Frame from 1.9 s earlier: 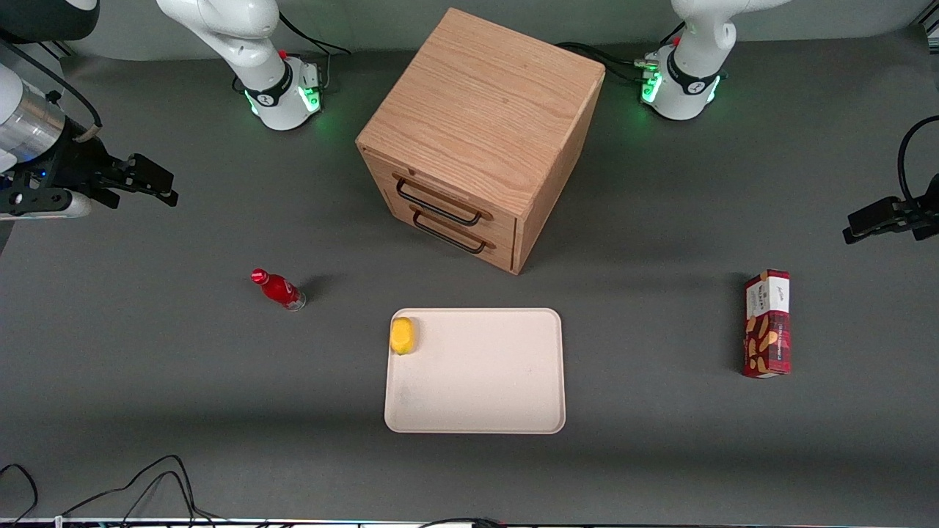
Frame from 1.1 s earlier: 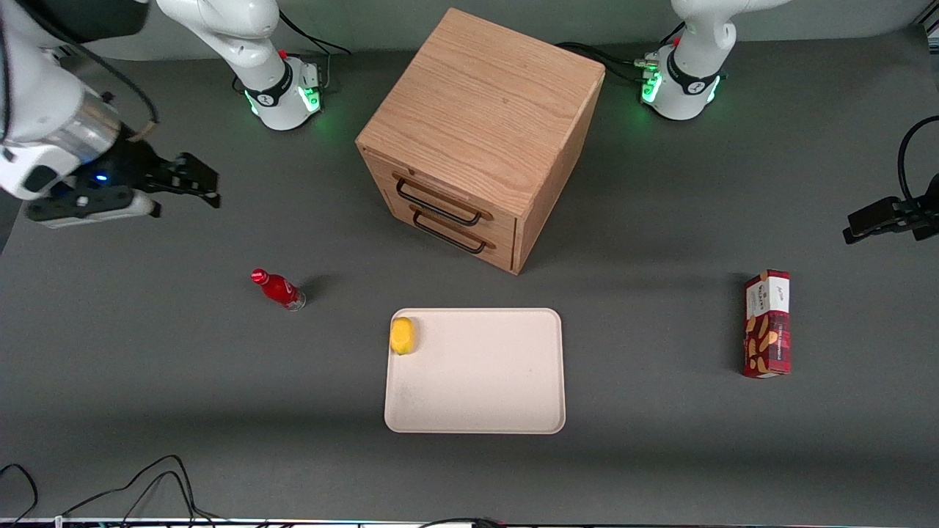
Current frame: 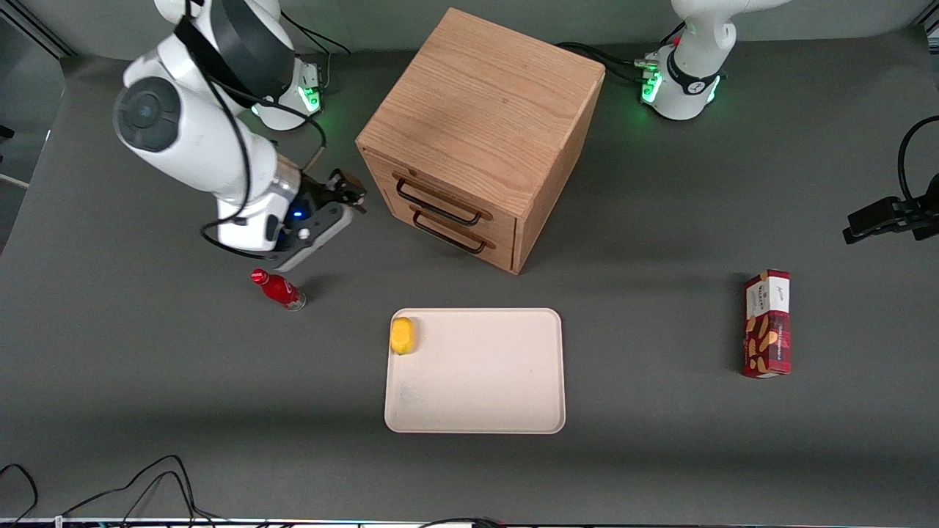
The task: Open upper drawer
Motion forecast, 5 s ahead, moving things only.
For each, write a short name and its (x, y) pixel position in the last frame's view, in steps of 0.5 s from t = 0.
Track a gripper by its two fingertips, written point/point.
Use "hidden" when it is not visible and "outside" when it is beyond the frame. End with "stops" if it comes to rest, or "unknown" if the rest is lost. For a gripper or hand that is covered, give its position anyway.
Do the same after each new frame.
gripper: (320, 243)/(361, 211) (369, 240)/(400, 201) (391, 222)/(415, 181) (400, 227)/(423, 185) (411, 232)/(433, 190) (418, 235)/(440, 194) (416, 244)/(438, 203) (419, 244)/(440, 204) (420, 250)/(441, 210) (419, 261)/(440, 221) (416, 267)/(438, 227)

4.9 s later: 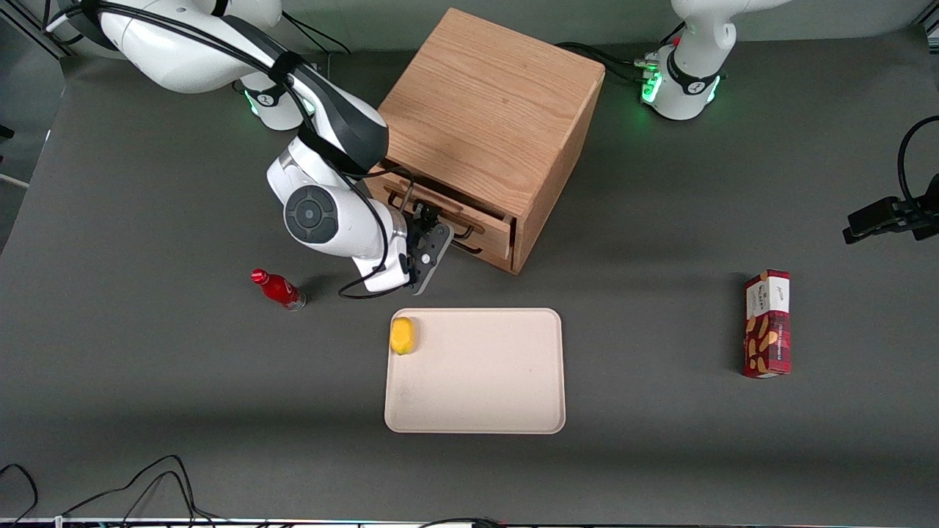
wooden upper drawer with black handle: (464, 155) (456, 169) (451, 178) (446, 187) (440, 196) (438, 202) (435, 207) (431, 212) (428, 218) (425, 223) (422, 228)
gripper: (417, 265)/(439, 226) (409, 278)/(433, 238) (403, 286)/(426, 246) (395, 296)/(418, 256) (386, 304)/(408, 264) (382, 313)/(403, 272) (386, 320)/(407, 279) (381, 328)/(402, 286) (374, 333)/(394, 291) (367, 336)/(387, 293) (362, 341)/(383, 297)

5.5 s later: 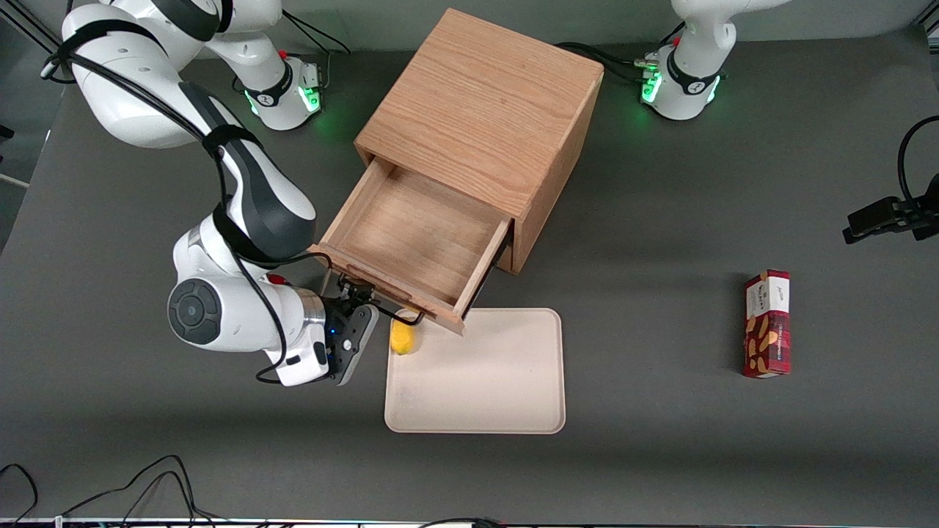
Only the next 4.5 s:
wooden upper drawer with black handle: (420, 233) (413, 244) (409, 250) stops
gripper: (355, 348)/(376, 304) (349, 357)/(371, 313) (340, 365)/(361, 321) (340, 367)/(361, 323) (340, 365)/(362, 321) (311, 346)/(334, 297) (194, 294)/(231, 245) (129, 227)/(185, 197) (87, 177)/(143, 168) (79, 171)/(133, 165)

